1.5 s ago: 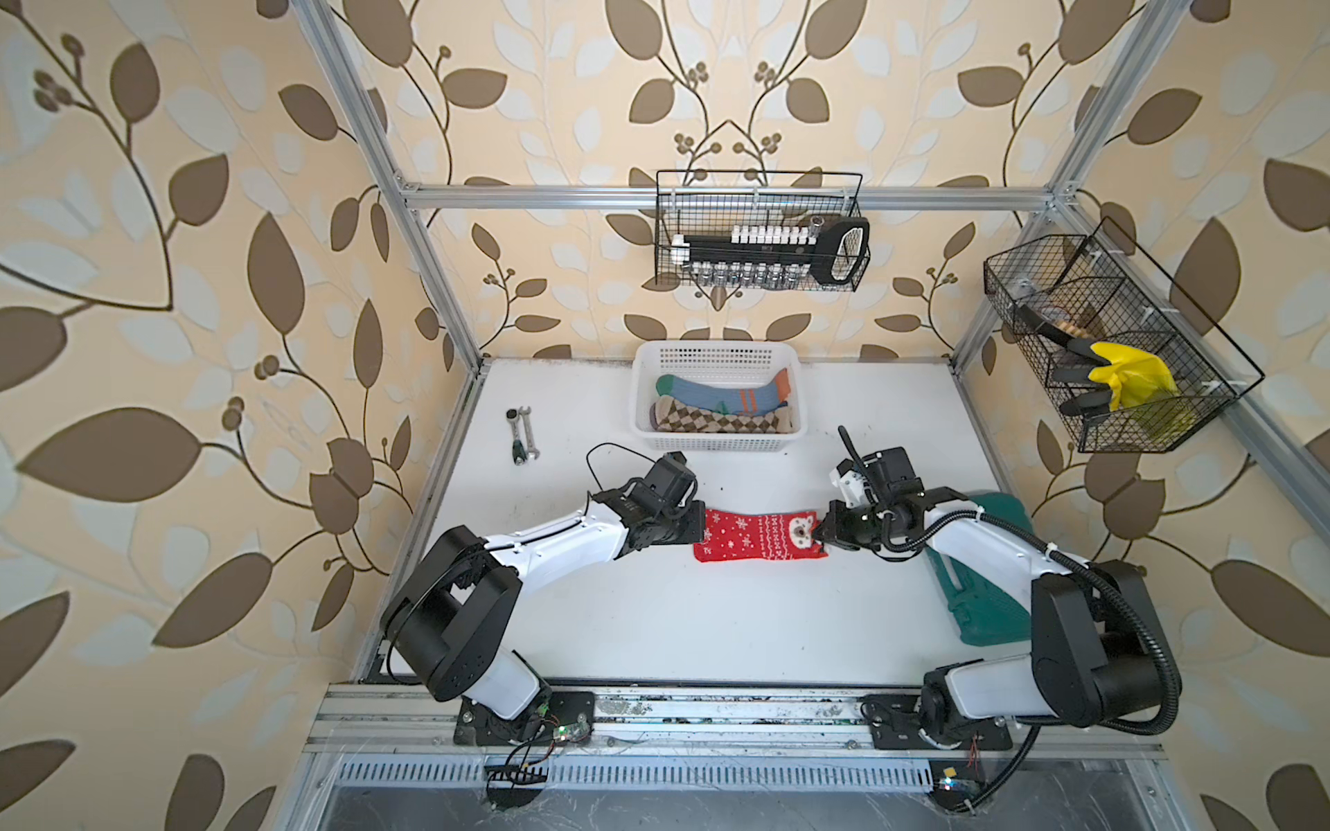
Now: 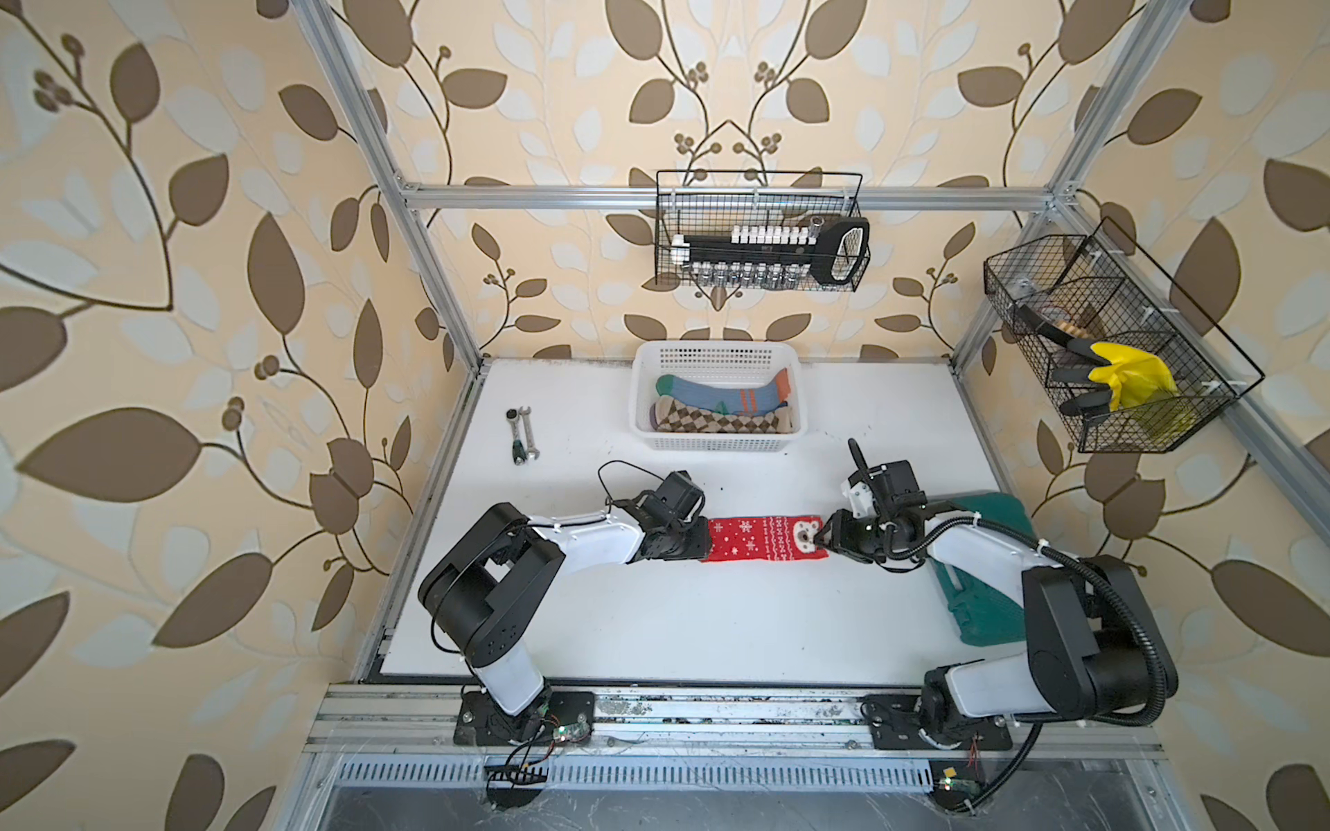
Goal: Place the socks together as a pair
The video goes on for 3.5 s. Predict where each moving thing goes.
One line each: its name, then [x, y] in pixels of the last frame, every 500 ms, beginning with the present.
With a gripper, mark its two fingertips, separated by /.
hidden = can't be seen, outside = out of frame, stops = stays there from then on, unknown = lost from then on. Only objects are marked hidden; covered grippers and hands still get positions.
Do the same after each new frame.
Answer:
red patterned Christmas socks: [763, 538] [762, 521] [752, 455] [734, 403] [724, 420] stops
robot's left gripper: [692, 546]/[711, 544] [703, 548]/[704, 548] [700, 447]/[701, 447] [678, 407]/[679, 407] [662, 418]/[682, 416] [594, 402]/[640, 402] [549, 478]/[599, 480] [538, 486]/[587, 484]
robot's right gripper: [815, 541]/[830, 546] [815, 551]/[815, 551] [808, 434]/[808, 434] [777, 413]/[777, 413] [768, 414]/[780, 418] [834, 397]/[856, 401] [873, 470]/[921, 478] [873, 471]/[921, 477]

